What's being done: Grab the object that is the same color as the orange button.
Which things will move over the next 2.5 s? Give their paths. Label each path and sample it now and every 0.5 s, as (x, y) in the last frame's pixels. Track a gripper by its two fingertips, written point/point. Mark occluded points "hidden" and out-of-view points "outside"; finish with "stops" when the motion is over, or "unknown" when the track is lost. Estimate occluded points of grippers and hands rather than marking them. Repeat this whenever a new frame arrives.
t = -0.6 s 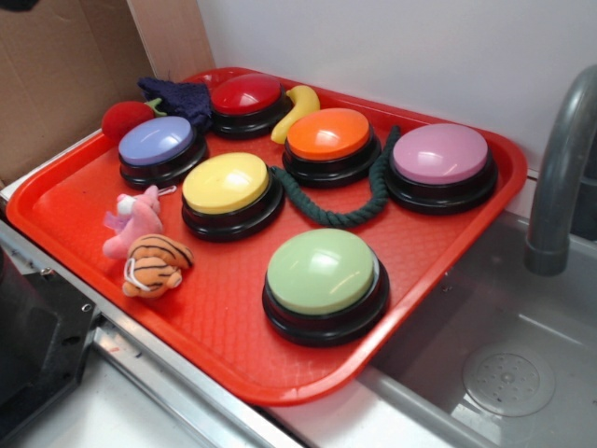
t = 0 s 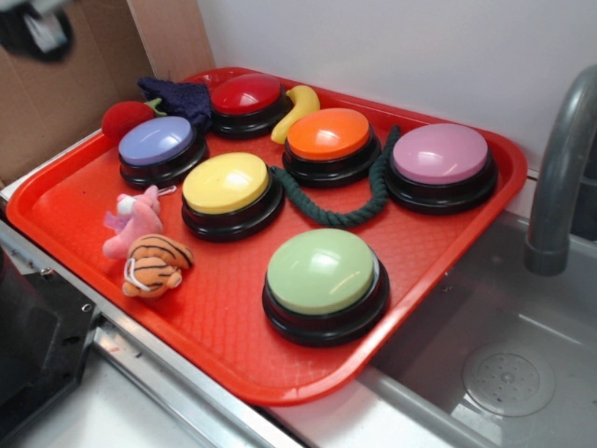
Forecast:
orange striped tiger plush: (156, 265) (156, 265) (156, 265) (149, 264) (139, 226) (121, 116)
pink plush toy: (133, 223) (133, 223) (133, 223) hidden hidden (154, 222)
robot's right gripper: (1, 32)/(53, 44) (103, 189)/(180, 198) (129, 261)/(207, 271) (137, 283)/(201, 288) (132, 249)/(185, 257) (126, 119)/(170, 128)

